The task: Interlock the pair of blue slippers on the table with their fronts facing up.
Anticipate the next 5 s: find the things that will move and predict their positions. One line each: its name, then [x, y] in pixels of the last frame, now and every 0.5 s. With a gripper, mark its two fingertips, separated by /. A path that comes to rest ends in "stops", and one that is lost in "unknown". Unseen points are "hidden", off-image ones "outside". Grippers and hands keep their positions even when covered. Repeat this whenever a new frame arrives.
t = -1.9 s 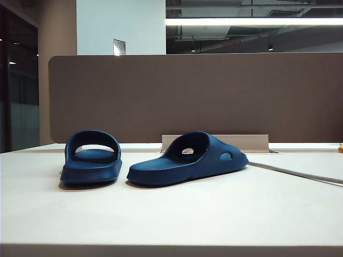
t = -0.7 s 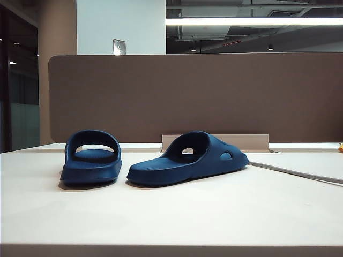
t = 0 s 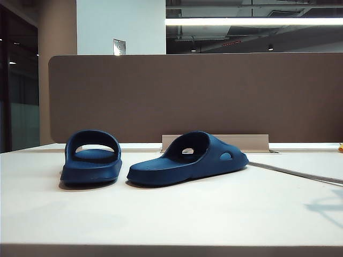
robot's left gripper: outside outside outside outside outside outside outside outside outside [13, 41]/[15, 38] [82, 63]/[89, 51]
robot's right gripper: outside [284, 103]/[285, 104] [261, 123]/[262, 124] [246, 144]/[253, 151] [236, 148]/[248, 159] [238, 156]/[250, 167] [236, 155]/[248, 166] [230, 154]/[242, 165] [226, 157]/[238, 168] stops

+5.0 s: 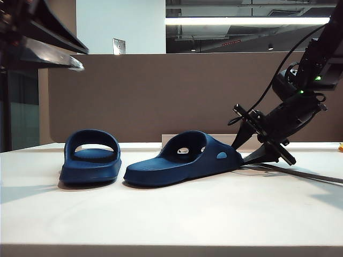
blue slipper: [184, 160] [183, 160] [184, 160] [198, 157] [207, 150] [211, 134] [216, 129] [208, 139] [199, 145] [207, 150] [214, 153]
robot's left gripper: [83, 64]/[90, 52] [113, 87]/[120, 80] [114, 83]/[121, 77] [112, 84]/[120, 78] [103, 87]/[111, 84] [93, 97]/[102, 95] [85, 100]/[94, 99] stops
robot's right gripper: [227, 158]/[237, 167] [229, 161]/[235, 167] [231, 163]/[234, 165] [248, 158]/[250, 161] [255, 138]/[257, 141] [253, 119]/[256, 122] [264, 110]/[267, 113] [253, 128]/[256, 130] [250, 134]/[253, 137] [265, 149]/[268, 151] [275, 155]/[279, 157]

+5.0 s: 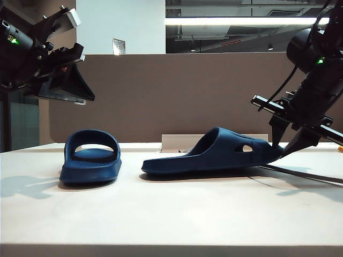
blue slipper: [92, 159] [92, 159] [92, 159] [92, 159] [92, 159] [90, 159] [89, 159] [89, 159] [97, 157] [93, 157] [82, 158]
robot's left gripper: [87, 99]/[97, 98] [87, 100]/[97, 98] [78, 101]/[87, 100] [53, 85]/[67, 76] [78, 109]/[89, 100] [76, 147]/[87, 139] [80, 148]/[90, 141] [83, 155]/[93, 148] [89, 159]/[93, 155] [75, 160]/[79, 156] [49, 146]/[51, 144]
robot's right gripper: [275, 156]/[279, 157] [275, 159]/[294, 166] [267, 132]/[283, 136] [220, 80]/[230, 89] [212, 87]/[221, 95] [186, 87]/[195, 91] [181, 85]/[191, 89] [181, 88]/[191, 92] [183, 92]/[193, 96] [183, 92]/[194, 97] [179, 89]/[190, 95]

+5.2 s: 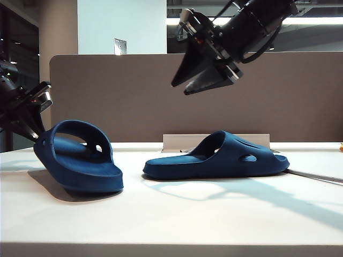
blue slipper: [78, 158] [77, 166] [76, 168] [72, 161] [65, 164] [57, 166] stops
robot's left gripper: [47, 144]/[49, 142] [41, 157]/[43, 155] [32, 165]/[34, 163] [18, 138]/[21, 137] outside/[2, 156] outside outside outside outside outside outside
robot's right gripper: [172, 86]/[183, 93] [136, 75]/[148, 85] [133, 77]/[146, 86] [115, 75]/[129, 85] [104, 77]/[120, 87] [108, 82]/[124, 90] [108, 82]/[124, 90] [111, 87]/[127, 95] [110, 88]/[126, 97] stops

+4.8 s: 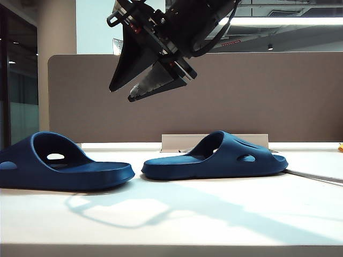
blue slipper: [55, 167] [56, 166] [62, 166] [65, 155] [64, 132] [63, 118] [62, 116] [65, 111] [70, 103] stops
robot's left gripper: outside outside outside/[4, 168] [4, 166]/[7, 162] [7, 126]/[10, 123] outside outside [1, 94]/[3, 91] [6, 89]/[8, 86] stops
robot's right gripper: [110, 89]/[126, 98] [110, 89]/[126, 98] [110, 89]/[126, 98] [118, 91]/[134, 100] [166, 97]/[179, 105] [225, 108]/[238, 115] [271, 123]/[285, 133] [272, 142]/[286, 151] [283, 140]/[296, 150] [282, 151]/[294, 162] [278, 158]/[289, 169]

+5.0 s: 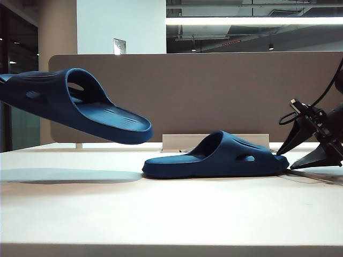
blue slipper: [217, 159] [219, 157] [226, 149] [216, 125] [199, 120] [182, 119] [175, 121] [173, 130] [169, 136] [168, 140] [163, 142]
blue slipper: [71, 105] [70, 107] [65, 115] [65, 134] [76, 142] [85, 137] [98, 134] [110, 145] [119, 150] [124, 152] [126, 155]
robot's left gripper: [6, 91]/[8, 88] [6, 92]/[8, 88] [0, 96]/[3, 93] outside/[0, 117] [21, 115]/[24, 112] [17, 126]/[19, 123] [36, 125]/[39, 121] [53, 140]/[55, 137] [65, 151]/[67, 147] [71, 156]/[73, 152] [73, 158]/[75, 154]
robot's right gripper: [277, 158]/[289, 169] [271, 164]/[276, 168] [282, 145]/[286, 149] [272, 115]/[275, 120] [248, 111]/[250, 116] [234, 113]/[237, 118] [234, 123]/[237, 128] [230, 133]/[233, 138] [225, 143]/[228, 148] [224, 146]/[227, 150] [217, 146]/[221, 150]

